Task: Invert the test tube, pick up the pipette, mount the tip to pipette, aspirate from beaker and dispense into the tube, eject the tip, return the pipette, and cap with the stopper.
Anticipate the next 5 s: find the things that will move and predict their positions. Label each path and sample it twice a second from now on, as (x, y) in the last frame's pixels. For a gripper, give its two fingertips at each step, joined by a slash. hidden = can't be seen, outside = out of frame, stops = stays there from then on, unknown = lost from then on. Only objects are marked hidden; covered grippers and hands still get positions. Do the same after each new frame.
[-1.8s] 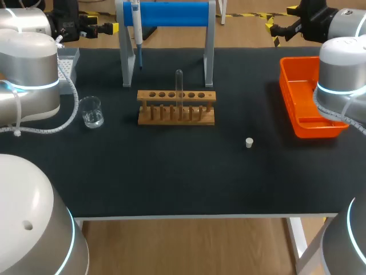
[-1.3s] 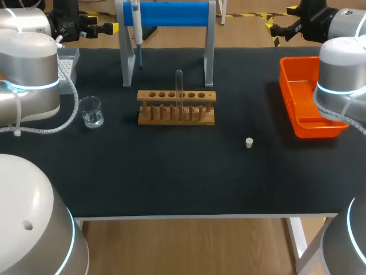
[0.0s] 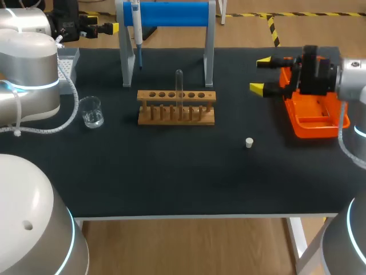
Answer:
robot's left gripper: (98, 19)/(117, 25) (98, 19)/(117, 25) (104, 26)/(123, 35) (115, 56)/(133, 70) (117, 74)/(133, 89) (116, 79)/(133, 94) stops
robot's right gripper: (248, 85)/(254, 65) (246, 90)/(252, 69) (247, 90)/(252, 69) (247, 90)/(253, 69) (247, 90)/(253, 69) (247, 90)/(252, 69) (247, 90)/(252, 69) (247, 90)/(252, 69) (236, 91)/(239, 68) (224, 86)/(223, 64) (208, 84)/(205, 64)

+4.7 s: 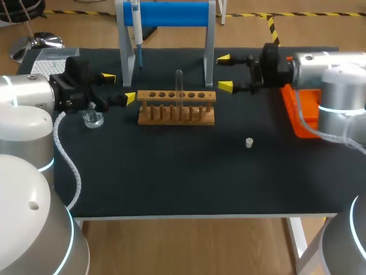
clear glass test tube: (180, 93) (180, 93) (180, 93) (180, 93) (180, 93) (180, 93) (180, 93) (180, 92) (180, 88) (181, 84) (180, 81)
robot's right gripper: (216, 84)/(214, 63) (203, 85)/(199, 65) (191, 88)/(186, 69) (185, 93)/(180, 74) (178, 93)/(174, 74) (174, 92)/(170, 74) (173, 87)/(171, 79) (172, 85)/(172, 81) (173, 80)/(173, 76) (174, 75)/(173, 71) (172, 72)/(172, 68)

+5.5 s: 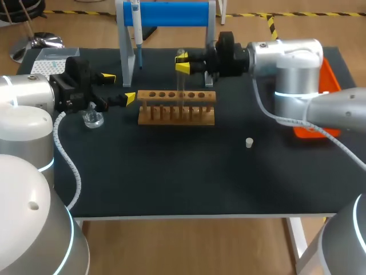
clear glass test tube: (181, 76) (184, 74) (188, 73) (194, 80) (201, 86) (208, 92) (212, 96) (215, 97) (216, 97) (217, 95) (217, 94)
robot's right gripper: (174, 66)/(173, 62) (176, 60)/(175, 56) (179, 59)/(178, 55) (179, 59)/(179, 54) (194, 63)/(194, 62) (201, 71)/(201, 72) (203, 71)/(202, 72) (201, 72)/(201, 77) stops

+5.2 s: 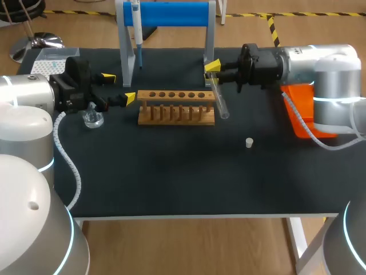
robot's left gripper: (116, 79)/(133, 94) (116, 79)/(133, 94) (124, 72)/(140, 92) (123, 74)/(140, 98) (128, 76)/(142, 106) (127, 79)/(141, 111) (161, 91)/(165, 120) (167, 90)/(169, 119) (192, 92)/(186, 115) (213, 95)/(208, 119) (230, 99)/(223, 122)

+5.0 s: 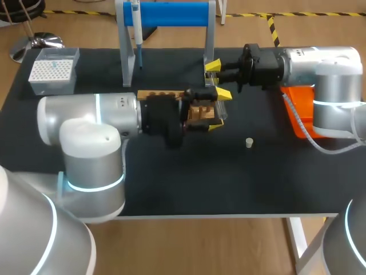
robot's left gripper: (230, 99)/(223, 122) (239, 97)/(231, 120) (238, 92)/(229, 115) (237, 89)/(230, 112) (236, 98)/(233, 108) (234, 98)/(231, 108) (233, 101)/(231, 107) stops
robot's right gripper: (203, 69)/(203, 75) (203, 69)/(203, 75) (203, 69)/(203, 75) (203, 69)/(203, 75) (203, 69)/(203, 75) (203, 69)/(203, 75) (203, 69)/(203, 74) (204, 62)/(202, 81) (219, 61)/(219, 79) (242, 75)/(244, 79) (237, 88)/(242, 83)

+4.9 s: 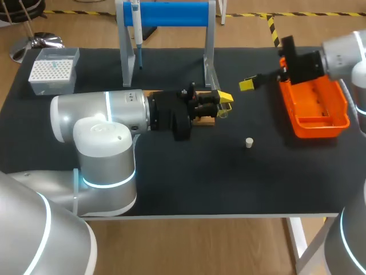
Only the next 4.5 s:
clear glass test tube: (217, 92) (217, 92) (217, 92) (217, 91) (214, 88) (207, 78) (203, 75) (198, 72) (196, 70) (194, 68)
robot's left gripper: (233, 101)/(232, 107) (233, 101)/(232, 107) (233, 101)/(232, 107) (233, 101)/(232, 107) (231, 100)/(230, 106) (226, 87)/(226, 95) (222, 80)/(221, 88) (219, 70)/(219, 77) (206, 53)/(207, 60) (205, 49)/(205, 55)
robot's right gripper: (239, 87)/(243, 84) (228, 99)/(235, 89) (222, 106)/(230, 92) (221, 111)/(228, 96) stops

